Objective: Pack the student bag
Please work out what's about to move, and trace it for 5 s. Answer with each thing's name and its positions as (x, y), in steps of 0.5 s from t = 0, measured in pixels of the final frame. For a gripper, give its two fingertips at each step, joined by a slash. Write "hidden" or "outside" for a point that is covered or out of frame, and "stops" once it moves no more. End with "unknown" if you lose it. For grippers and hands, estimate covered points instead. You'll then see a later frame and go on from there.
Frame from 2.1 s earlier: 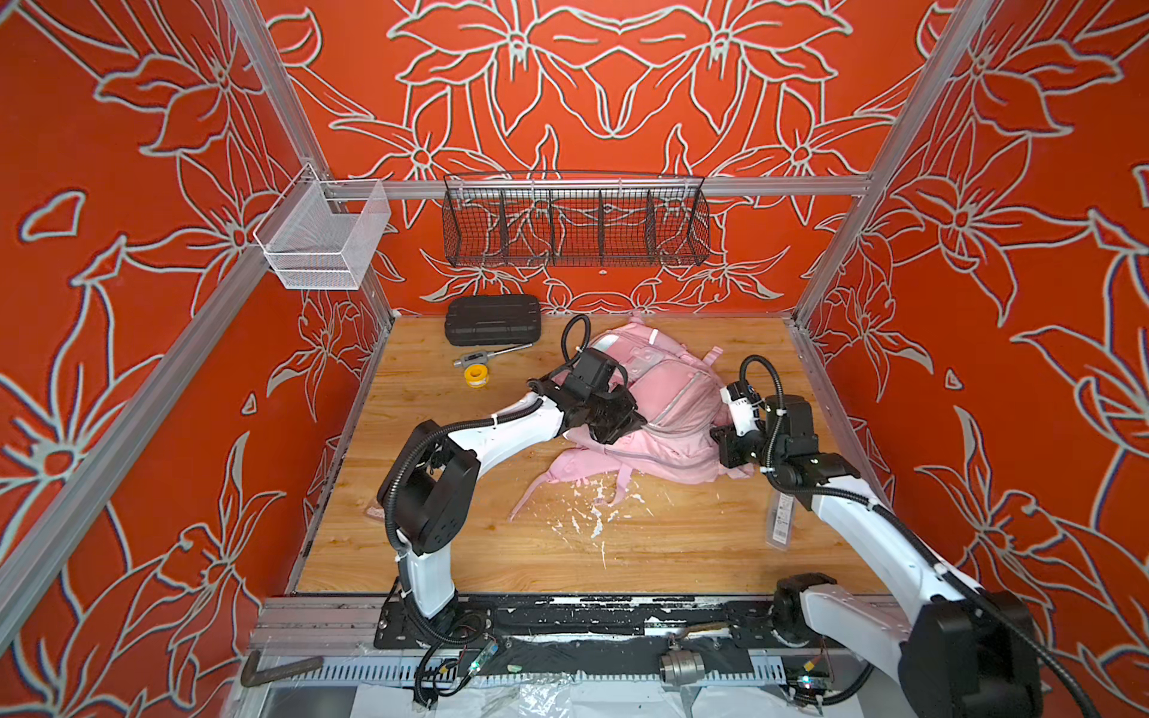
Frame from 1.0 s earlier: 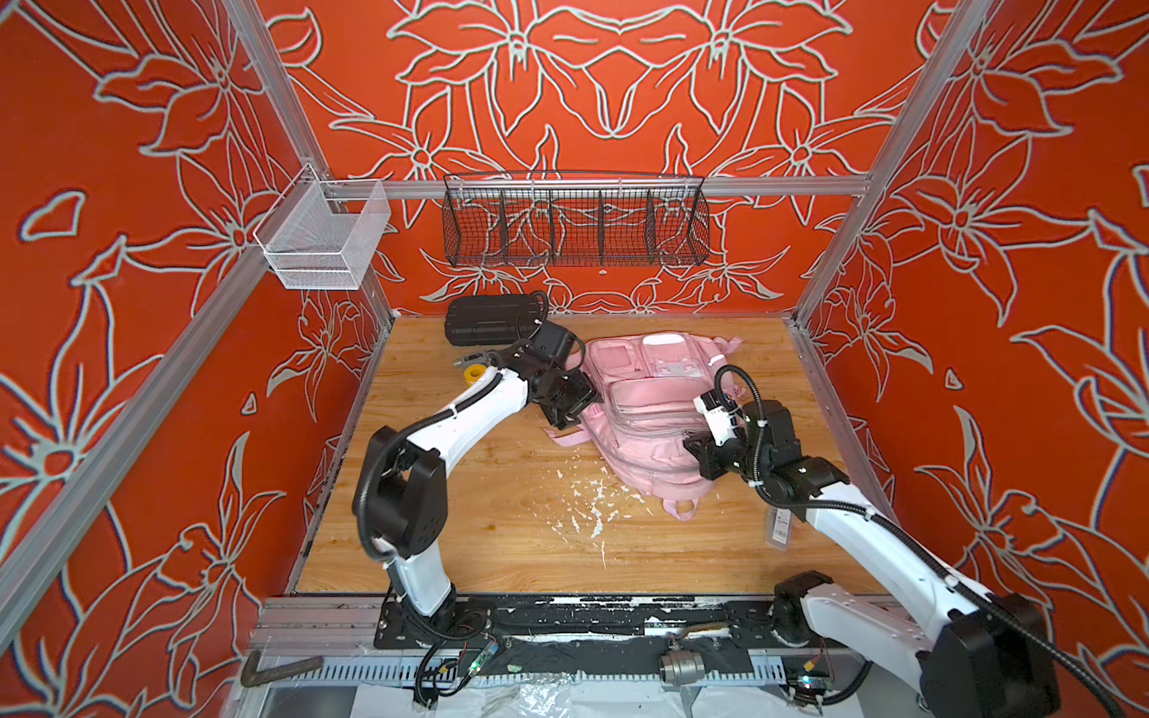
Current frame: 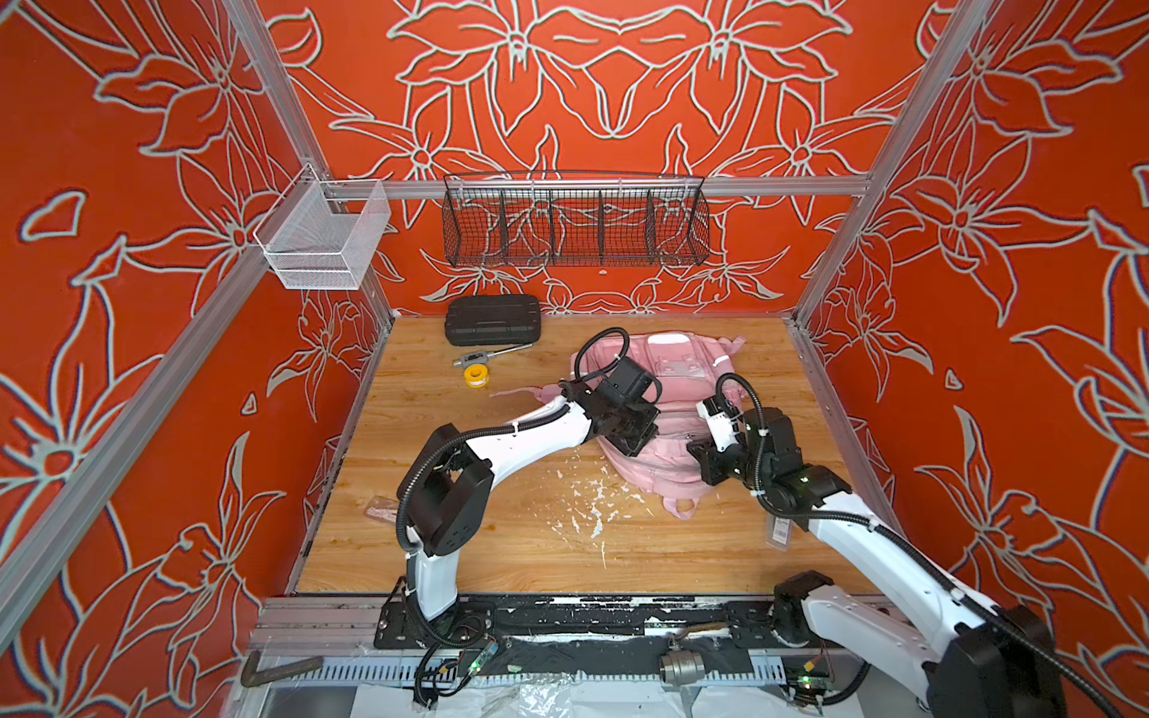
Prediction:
pink backpack: (653, 411) (643, 415) (632, 407) (632, 410) stops
robot's left gripper: (653, 433)/(654, 432) (609, 424)/(609, 423) (578, 405)/(588, 395) (620, 441)/(634, 426) (641, 443)/(648, 436) (628, 437)/(629, 437) (626, 437)/(627, 437) (626, 439)/(627, 438) (644, 406)/(661, 403) (630, 422)/(634, 439) (630, 433)/(629, 441)
robot's right gripper: (688, 444)/(689, 443) (707, 435)/(709, 434) (691, 428)/(692, 427) (687, 433)/(689, 433) (688, 436)/(689, 436) (698, 433)/(699, 433) (703, 426)/(705, 425) (704, 425)/(705, 425) (704, 413)/(721, 406) (699, 422)/(719, 413) (696, 423)/(716, 414)

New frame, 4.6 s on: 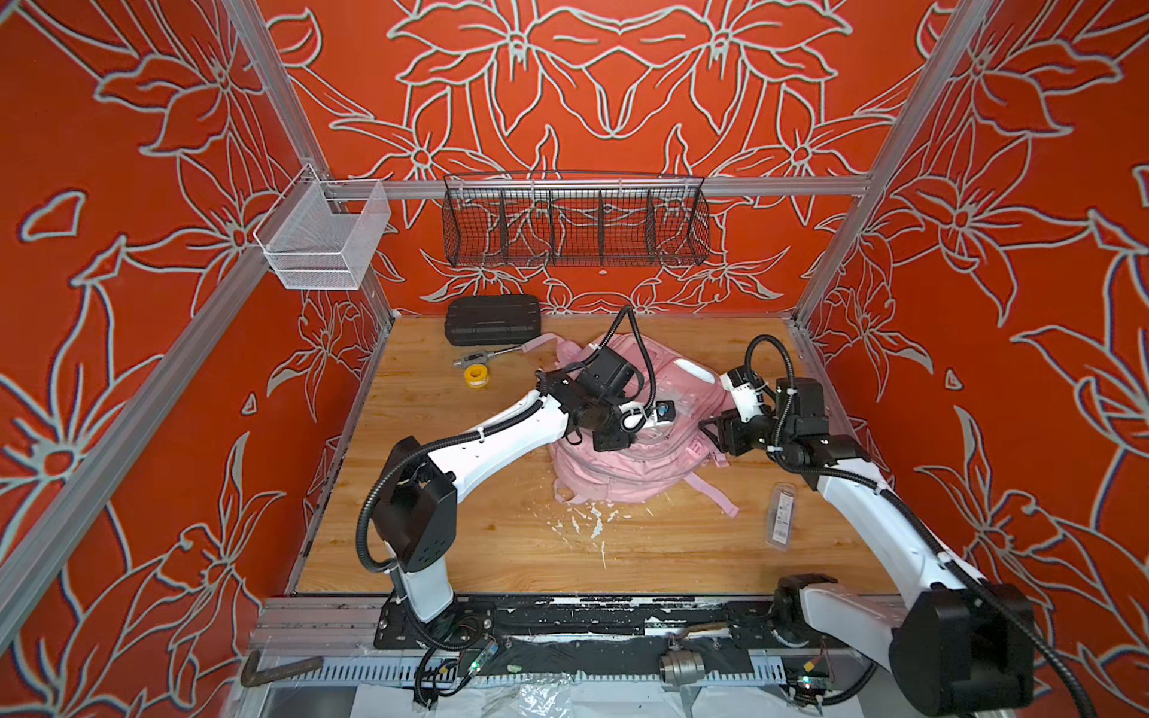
pink backpack: (630, 416) (629, 416) (618, 421) (614, 423) (612, 424) (610, 424) (619, 437) (625, 442) (628, 437) (632, 427) (639, 422)
robot's left gripper: (631, 423)/(632, 440) (632, 433)/(632, 434) (620, 417)/(620, 418) (620, 422)/(620, 423) (616, 421)/(616, 422) (616, 419)/(616, 420) (640, 424)/(640, 424) (636, 419)/(648, 438) (595, 426)/(607, 444) (623, 427)/(624, 427) (642, 421)/(643, 421)
robot's right gripper: (699, 422)/(719, 414) (694, 423)/(711, 413) (674, 420)/(685, 409) (654, 424)/(661, 411) (649, 430)/(651, 420) (649, 425)/(650, 424) (666, 419)/(667, 418) (677, 429)/(678, 428) (679, 424)/(680, 423) (687, 398)/(688, 397) (681, 411)/(682, 410)

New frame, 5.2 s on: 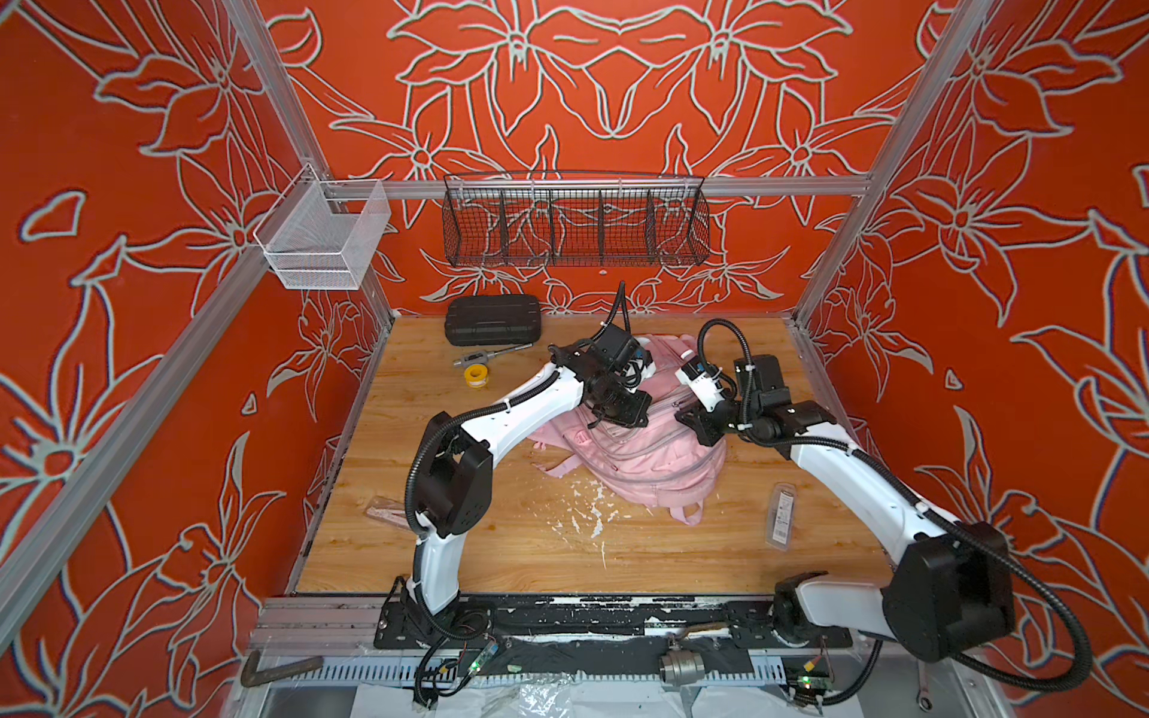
robot's left gripper: (646, 424)/(647, 424) (631, 423)/(655, 434) (638, 432)/(639, 432) (664, 424)/(665, 424) (657, 406)/(674, 405) (659, 361)/(676, 359) (672, 388)/(690, 389) (678, 412)/(691, 415) (688, 409)/(689, 409) (701, 368)/(702, 367) (701, 356)/(702, 355)

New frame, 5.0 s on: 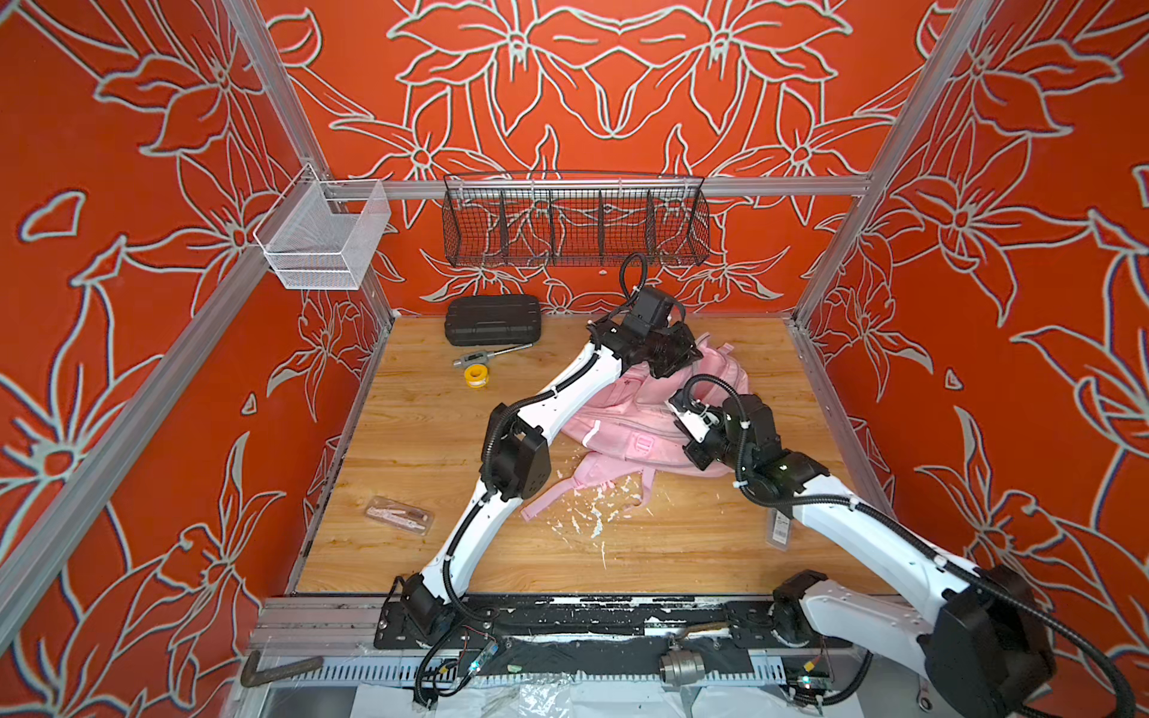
pink backpack: (655, 409) (655, 409) (646, 413) (637, 416) (639, 417) (638, 419) stops
robot's left gripper: (701, 356)/(702, 355) (697, 358)/(698, 357) (693, 350)/(694, 349) (670, 348)/(671, 347) (673, 343)/(673, 342) (666, 341)/(689, 336) (649, 411)/(660, 430) (665, 416)/(669, 427) (666, 419)/(667, 420) (676, 420)/(677, 421) (668, 422)/(676, 430)
robot's right gripper: (673, 421)/(674, 420) (663, 422)/(664, 421) (652, 415)/(653, 414) (681, 422)/(682, 421) (698, 410)/(699, 409) (697, 416)/(698, 415) (695, 418)/(696, 417) (695, 422)/(696, 421) (705, 415)/(707, 414) (695, 421)/(696, 420) (685, 426)/(686, 425)

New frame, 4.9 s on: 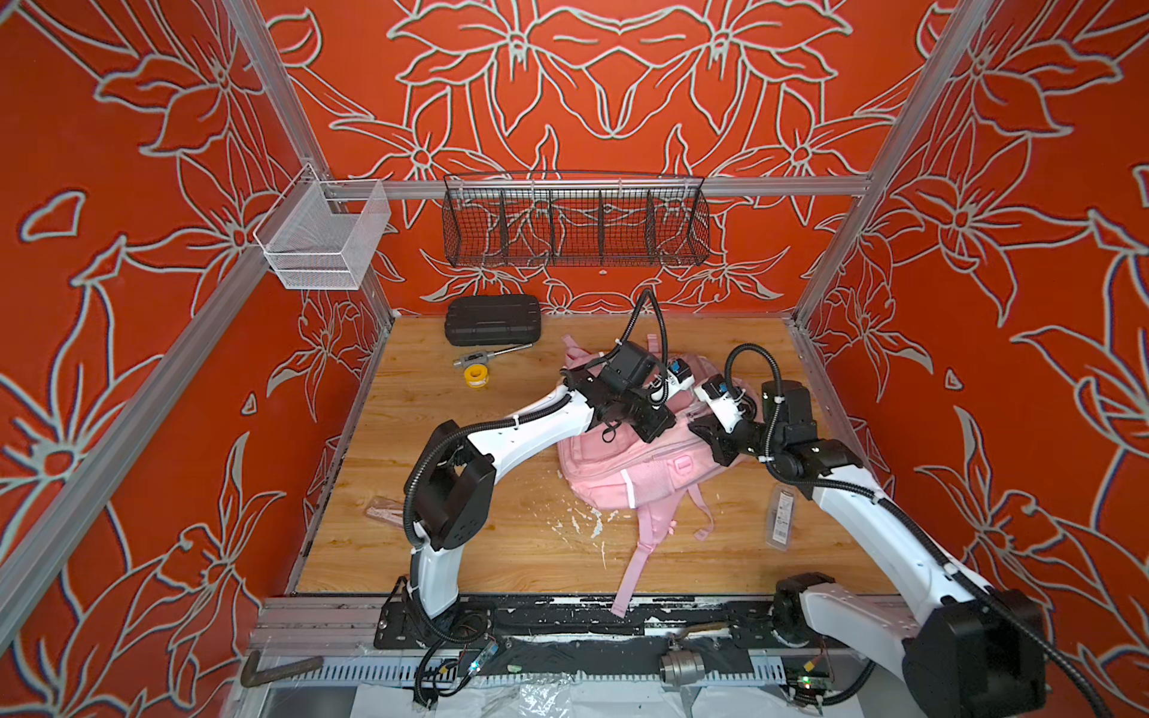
pink backpack: (641, 427) (633, 427) (621, 425) (618, 415) stops
clear case with pink contents: (397, 513) hidden (397, 513) (397, 513) (397, 513) (397, 513) (397, 513) (402, 505) (448, 461) (559, 398) (630, 372)
robot's left gripper: (674, 424)/(675, 425) (636, 370)/(659, 378) (645, 380)/(670, 375) (613, 385)/(644, 383) (514, 399)/(556, 386) (411, 507)/(441, 465) (404, 546)/(425, 506) (409, 531)/(423, 508) (450, 456)/(464, 441) (562, 393)/(581, 394) (618, 399)/(635, 408)
robot's right gripper: (687, 424)/(688, 423) (678, 430)/(679, 429) (648, 447)/(648, 446) (640, 449)/(653, 435) (680, 395)/(703, 385) (669, 392)/(690, 383) (666, 396)/(687, 386) (667, 397)/(687, 387) (664, 391)/(683, 383) (655, 370)/(671, 365) (645, 356)/(656, 355)

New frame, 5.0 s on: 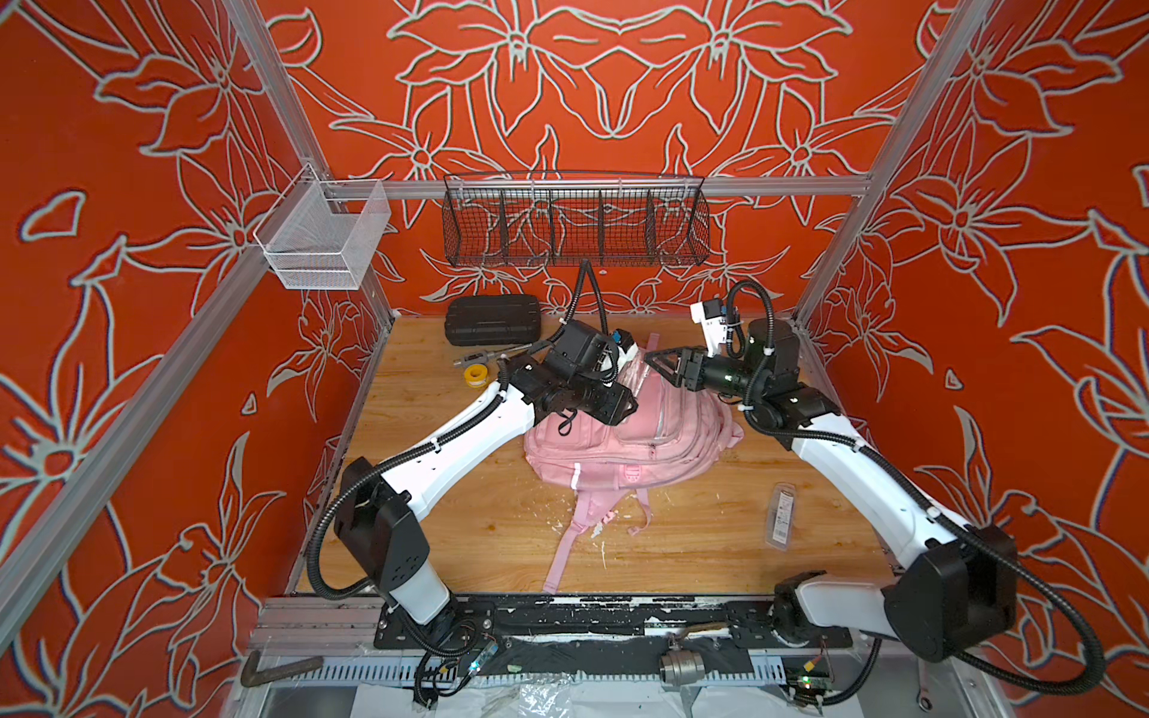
clear case with pink contents: (630, 372) (638, 364) (653, 361) (674, 362) (728, 371) (765, 377) hidden hidden hidden hidden hidden
robot's left gripper: (618, 399)/(635, 408) (626, 390)/(644, 398) (625, 389)/(644, 398) (605, 377)/(646, 394) (640, 392)/(680, 402) (659, 419)/(669, 422) (647, 397)/(649, 398) (644, 406)/(646, 406) (636, 404)/(638, 404) (639, 406)/(640, 406) (654, 413)/(656, 413)
robot's right gripper: (645, 356)/(656, 355) (635, 371)/(644, 373) (637, 366)/(640, 367) (654, 362)/(657, 363) (765, 356)/(770, 359) (763, 374)/(768, 377) (734, 378)/(737, 380) (662, 387)/(665, 390) (630, 383)/(640, 397) (705, 400)/(733, 417) (750, 479)/(789, 507)

